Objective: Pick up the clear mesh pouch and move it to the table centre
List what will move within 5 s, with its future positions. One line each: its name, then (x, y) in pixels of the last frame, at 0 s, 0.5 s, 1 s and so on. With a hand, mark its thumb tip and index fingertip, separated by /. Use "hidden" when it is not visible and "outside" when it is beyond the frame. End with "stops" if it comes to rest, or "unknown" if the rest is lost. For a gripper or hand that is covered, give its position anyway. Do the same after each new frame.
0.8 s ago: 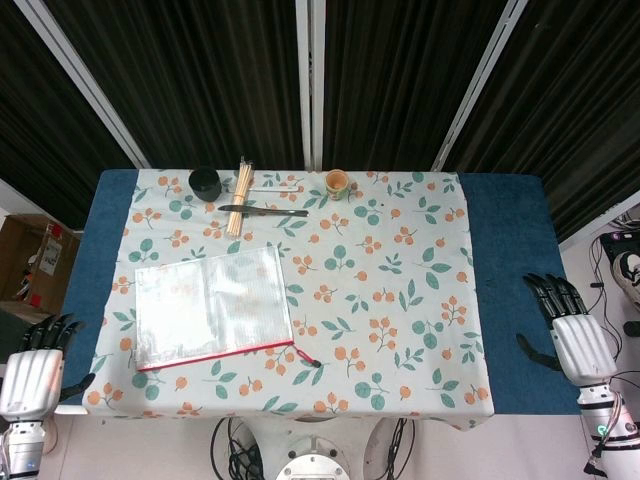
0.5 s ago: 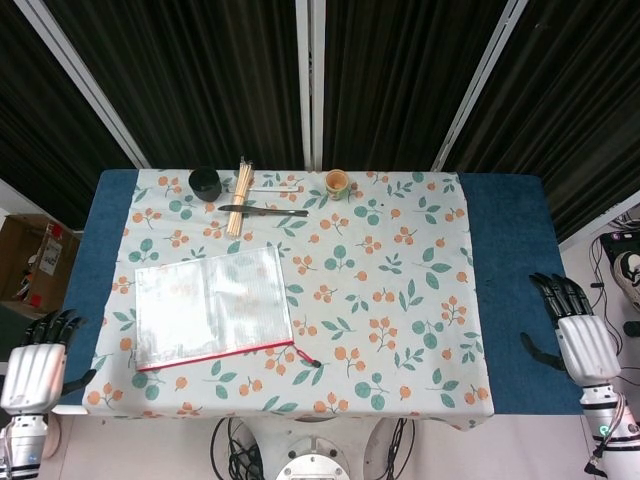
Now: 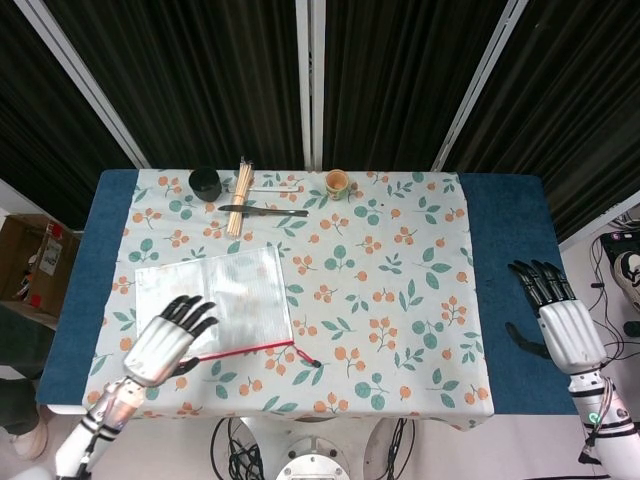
clear mesh pouch with red zipper: (211, 307) (211, 307) (211, 307) (211, 307) (211, 306) (205, 302) (201, 303) (197, 305) (195, 306) (197, 305) (215, 296)
left robot hand: (198, 360)/(217, 320) (259, 361)/(281, 329) (292, 360)/(312, 335) (300, 357)/(315, 337) (302, 350)/(314, 333) (276, 331)/(279, 317) (255, 327)/(256, 316) (244, 326)/(243, 317) (241, 325)/(240, 315) (233, 321)/(232, 312) (229, 323)/(228, 313)
right robot hand: (507, 324)/(509, 265) (506, 322)/(508, 264) (507, 321)/(510, 263) (508, 321)/(511, 263) (506, 319)/(509, 261) (454, 306)/(440, 251) (359, 308)/(333, 270) (282, 314)/(252, 289) (254, 317)/(235, 300) (244, 308)/(233, 299) (248, 292)/(242, 287)

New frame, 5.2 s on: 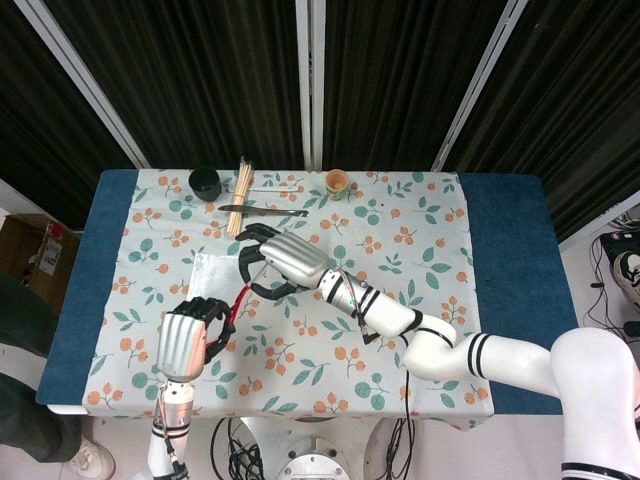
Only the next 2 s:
clear mesh pouch with red zipper: (226, 290) (254, 276) (272, 276) (278, 285) (292, 293)
left robot hand: (230, 325)/(229, 315) (224, 328)/(222, 318) (206, 327)/(203, 318) (192, 327)/(188, 292) (158, 322)/(138, 265)
right robot hand: (252, 286)/(247, 281) (274, 278)/(270, 274) (294, 278)/(289, 273) (309, 292)/(303, 287) (351, 332)/(330, 313)

